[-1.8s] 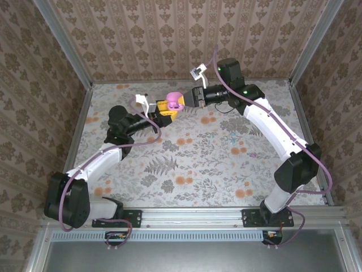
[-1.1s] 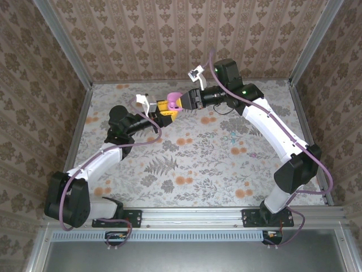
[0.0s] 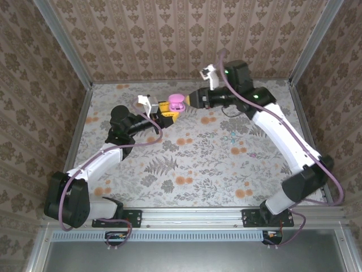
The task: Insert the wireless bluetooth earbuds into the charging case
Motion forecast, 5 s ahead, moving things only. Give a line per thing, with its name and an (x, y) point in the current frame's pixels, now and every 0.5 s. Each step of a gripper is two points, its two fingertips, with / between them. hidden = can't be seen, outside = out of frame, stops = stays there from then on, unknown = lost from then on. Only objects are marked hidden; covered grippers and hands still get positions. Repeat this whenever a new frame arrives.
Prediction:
pink earbud: (253, 155) (253, 155) (253, 155) (253, 155) (253, 155) (252, 155) (252, 155) (252, 155) (249, 155) (246, 154) (244, 153)
robot's right gripper: (187, 100)/(192, 98) (249, 136)/(256, 139) (248, 143)/(255, 146) (248, 148)/(256, 151) (244, 150)/(251, 153) (237, 153)/(244, 154) (252, 150)/(257, 153) (250, 154)/(255, 156) (248, 156)/(253, 158) (242, 153)/(247, 155) (241, 150)/(247, 152)

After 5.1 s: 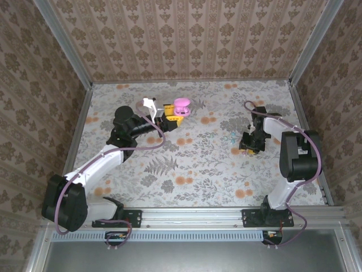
pink earbud: (244, 152) (243, 152) (242, 152) (242, 152) (238, 139) (201, 104) (179, 103) (179, 105) (179, 106) (179, 105) hidden
robot's right gripper: (242, 150)/(248, 152) (241, 151)/(245, 152) (240, 151)/(245, 152) (241, 152)/(245, 152) (235, 134)/(238, 135) (197, 97)/(199, 97) (180, 100)/(182, 100) (178, 104)/(181, 104) stops

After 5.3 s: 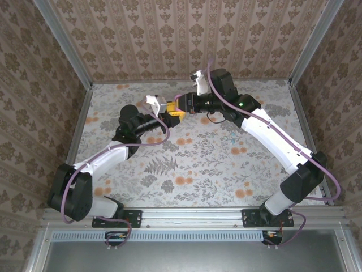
pink charging case: (183, 103) (183, 103) (183, 103) (184, 102) (185, 102) (186, 102) (187, 102) (187, 101) (191, 103) (191, 113) (191, 121)
robot's left gripper: (181, 107)/(184, 112) (181, 106)/(184, 112) (181, 106)/(184, 112) (182, 106)/(185, 111) (183, 104)/(185, 109) (185, 103)/(187, 109) (185, 103)/(188, 108) (186, 102)/(188, 108) (177, 104)/(188, 119) (154, 105)/(168, 113) (137, 105)/(150, 105)
robot's right gripper: (177, 103)/(181, 103) (177, 101)/(182, 101) (179, 97)/(184, 97) (187, 79)/(194, 80) (186, 96)/(193, 98) (188, 96)/(192, 102) (188, 99)/(189, 105) (188, 100)/(189, 104) (194, 101)/(195, 104) (197, 123)/(200, 126) (190, 120)/(194, 122)

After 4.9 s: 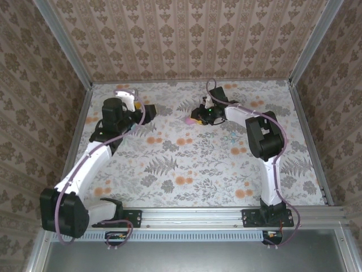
mint green charging case: hidden (119, 139) (119, 139) (120, 139) (120, 139) (122, 142) (140, 136) (153, 129) (156, 126) (158, 124) (159, 121)
robot's left gripper: (141, 105)/(154, 106) (130, 112)/(142, 109) (115, 124)/(128, 118) (109, 140)/(120, 133) (113, 141)/(123, 136) (117, 141)/(123, 138) (138, 136)/(144, 132) (153, 127)/(157, 121) (156, 126)/(159, 120) (157, 124)/(160, 118) (156, 124)/(160, 116)
robot's right gripper: (191, 118)/(194, 120) (191, 122)/(196, 124) (194, 123)/(201, 126) (195, 112)/(204, 114) (196, 113)/(205, 116) (198, 115)/(206, 118) (197, 124)/(205, 127) (176, 134)/(183, 132) (164, 127)/(170, 123) (159, 124)/(164, 122) (159, 122)/(161, 121)

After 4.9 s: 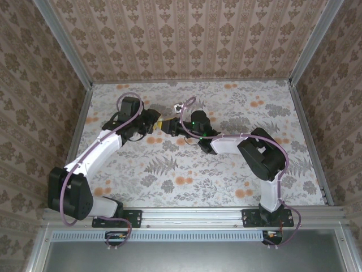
mint green charging case: (158, 123) (169, 112) (182, 104) (181, 101) (180, 100) (181, 99) (181, 99) (181, 99) (181, 100) (181, 98) (180, 94)
robot's left gripper: (157, 123)/(160, 117) (144, 109)/(155, 101) (153, 101)/(161, 110) (170, 100)/(174, 114) (177, 95)/(180, 108) (181, 96)/(182, 105) (180, 97)/(182, 104) (180, 98)/(182, 105) (181, 98)/(182, 104) (180, 96)/(183, 106) (177, 91)/(181, 104)
robot's right gripper: (159, 122)/(161, 122) (172, 112)/(173, 114) (184, 102)/(184, 105) (185, 99)/(185, 102) (183, 99)/(184, 103) (183, 98)/(183, 102) (185, 96)/(187, 103) (188, 95)/(192, 102) (185, 98)/(188, 104) (185, 99)/(186, 102) (185, 91)/(185, 95)

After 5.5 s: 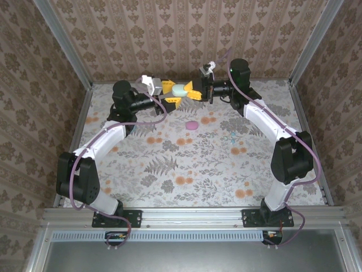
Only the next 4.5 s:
mint green charging case: (180, 91) (180, 90) (180, 90) (180, 90) (180, 90) (180, 90) (181, 90) (184, 92) (188, 95) (193, 99)
robot's left gripper: (177, 87)/(181, 99) (180, 89)/(183, 98) (180, 88)/(182, 96) (181, 89)/(183, 98) (180, 88)/(184, 98) (182, 88)/(184, 97) (182, 87)/(185, 97) (182, 89)/(184, 96) (184, 91)/(186, 97) (194, 100)/(195, 106)
robot's right gripper: (185, 90)/(185, 92) (185, 90)/(185, 93) (186, 90)/(186, 93) (186, 89)/(186, 92) (186, 89)/(186, 92) (186, 90)/(186, 92) (186, 90)/(186, 92) (186, 89)/(186, 92) (191, 90)/(193, 96) (193, 104)/(200, 100)

